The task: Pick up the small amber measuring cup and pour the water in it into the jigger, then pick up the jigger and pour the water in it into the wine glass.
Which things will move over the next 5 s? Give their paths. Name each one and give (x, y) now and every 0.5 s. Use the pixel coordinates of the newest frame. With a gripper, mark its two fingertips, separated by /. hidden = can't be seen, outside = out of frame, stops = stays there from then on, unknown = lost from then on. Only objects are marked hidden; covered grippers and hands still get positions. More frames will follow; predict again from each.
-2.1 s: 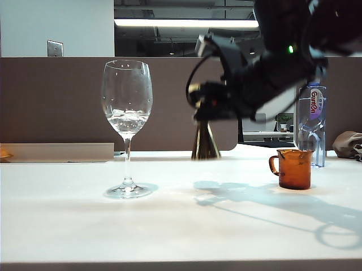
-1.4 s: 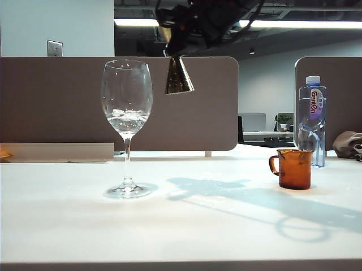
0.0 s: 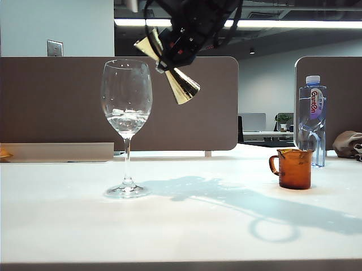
gold double-cone jigger: (167, 67) (162, 68) (162, 65) (160, 46) (158, 25) (171, 21) (214, 66) (214, 120) (211, 147) (210, 151) (209, 153)
robot's right gripper: (158, 69)/(161, 65) (157, 78)/(159, 74) (154, 70)/(155, 65) (152, 45)/(152, 40) (151, 27)/(149, 21) (159, 22)/(160, 17) (207, 70)/(211, 69) (205, 116)/(210, 116) (203, 141)/(208, 141) (200, 145)/(210, 145) (198, 154)/(227, 151)

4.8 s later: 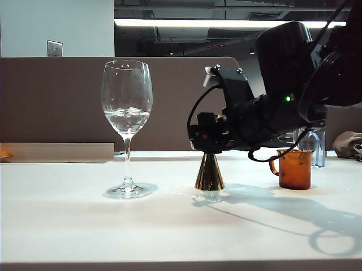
robot's right gripper: (193, 145)/(211, 144) (213, 144)/(244, 142) (278, 95)/(280, 95) (315, 108)/(317, 108) outside outside outside outside outside outside outside

